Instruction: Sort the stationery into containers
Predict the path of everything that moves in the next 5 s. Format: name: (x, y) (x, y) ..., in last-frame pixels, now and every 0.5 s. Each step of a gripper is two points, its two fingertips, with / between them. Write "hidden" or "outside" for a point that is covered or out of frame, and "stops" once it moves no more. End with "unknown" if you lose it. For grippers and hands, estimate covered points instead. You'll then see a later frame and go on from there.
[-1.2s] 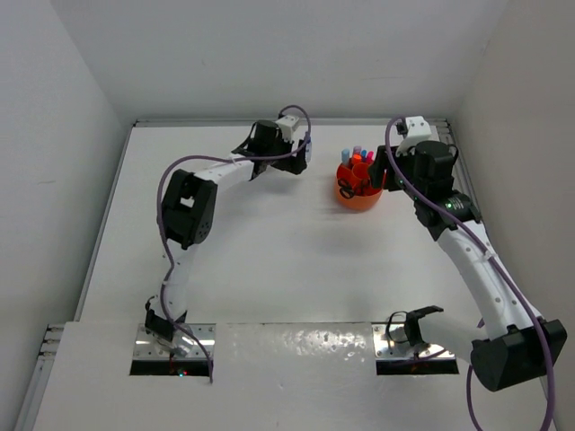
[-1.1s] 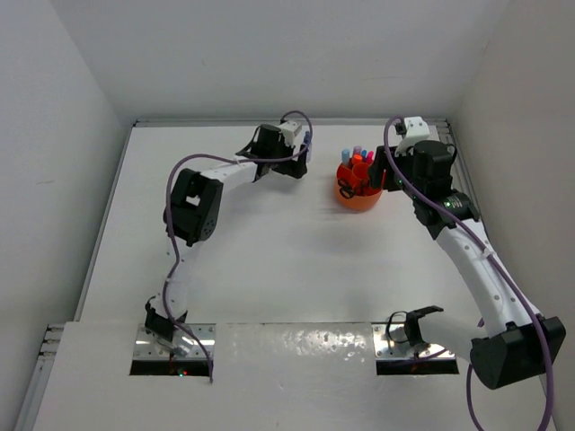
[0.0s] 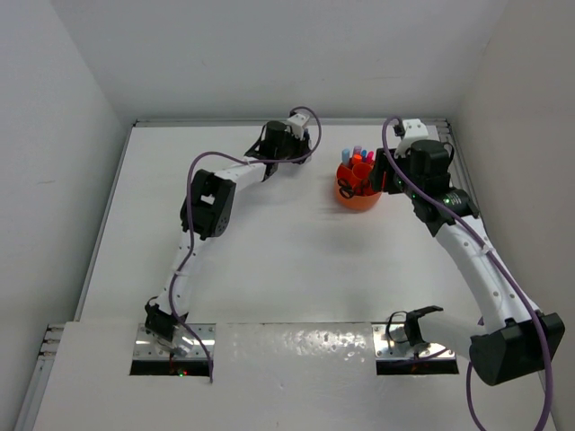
small clear bottle with blue cap: (308, 147) (292, 149) (289, 194) (287, 215) hidden hidden (289, 208) (290, 208) (290, 208) (308, 192) hidden
robot's left gripper: (304, 148)/(310, 152) (289, 140)/(292, 147) (288, 219)/(285, 226) (292, 218)/(288, 226) (292, 217)/(288, 225) (293, 210)/(289, 219) (293, 211)/(289, 219) (293, 212)/(289, 220) (294, 212)/(290, 220) (300, 203)/(285, 231) (269, 184)/(271, 212)
robot's right gripper: (372, 173)/(391, 171) (366, 179)/(379, 175) (303, 203)/(314, 190) (286, 212)/(296, 197) (283, 208)/(291, 198) (285, 213)/(292, 204) (284, 215)/(292, 204) (284, 212)/(291, 203) (286, 205)/(290, 201) (292, 201)/(298, 194) (333, 160)/(341, 157)

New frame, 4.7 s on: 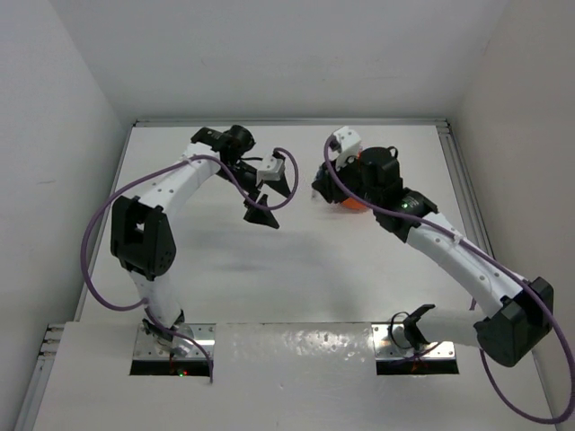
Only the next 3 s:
small clear bottle with blue cap: (317, 184) hidden hidden hidden hidden (345, 171) (345, 171)
robot's left gripper: (291, 198)/(280, 226) (247, 189)/(261, 216) (232, 187)/(255, 209) (232, 188)/(256, 209) (233, 185)/(257, 207) (192, 203)/(225, 214) (171, 217)/(206, 224)
robot's right gripper: (315, 181)/(323, 176) (340, 156)/(347, 154) (343, 159)/(351, 157) (341, 166)/(349, 164) (341, 153)/(364, 148) (419, 202)/(452, 217) (430, 261)/(460, 285)

